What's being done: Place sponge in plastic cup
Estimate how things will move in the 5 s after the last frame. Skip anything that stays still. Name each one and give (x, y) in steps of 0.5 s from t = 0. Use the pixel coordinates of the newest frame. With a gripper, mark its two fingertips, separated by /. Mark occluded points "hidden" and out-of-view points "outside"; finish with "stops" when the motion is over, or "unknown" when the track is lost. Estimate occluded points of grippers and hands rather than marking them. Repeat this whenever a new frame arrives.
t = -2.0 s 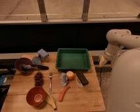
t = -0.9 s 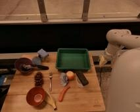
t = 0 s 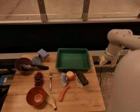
robot's right gripper: (100, 66)/(112, 66) (98, 62)/(109, 61) (87, 56)/(97, 54) (76, 50)/(86, 47) (75, 50)/(85, 47) (69, 50)/(77, 46) (58, 51)/(64, 47) (58, 52)/(64, 47) (50, 53)/(55, 48) (46, 52)/(51, 48) (46, 52)/(50, 48)

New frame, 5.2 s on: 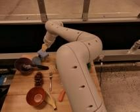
blue sponge: (43, 54) (43, 54) (43, 54) (43, 54) (43, 54) (43, 54) (44, 55) (43, 55) (42, 55) (41, 53) (39, 54)
robot's right gripper: (43, 53)/(48, 47) (38, 55)/(45, 47) (39, 57)/(46, 50) (39, 57)/(46, 50) (39, 57)/(47, 50) (39, 58)/(47, 50) (39, 59)/(46, 52) (39, 58)/(45, 53) (42, 56)/(43, 55) (41, 54)/(43, 53) (40, 53)/(41, 51)

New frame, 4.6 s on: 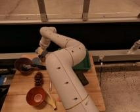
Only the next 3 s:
blue sponge: (41, 52) (38, 54) (35, 56) (34, 58) (35, 58) (37, 58) (38, 58)
robot's right gripper: (41, 53)/(43, 52) (40, 54)/(41, 52) (35, 57)/(36, 56) (33, 61)/(35, 57) (33, 63)/(38, 56) (34, 62)/(39, 54) (35, 56)/(40, 48)

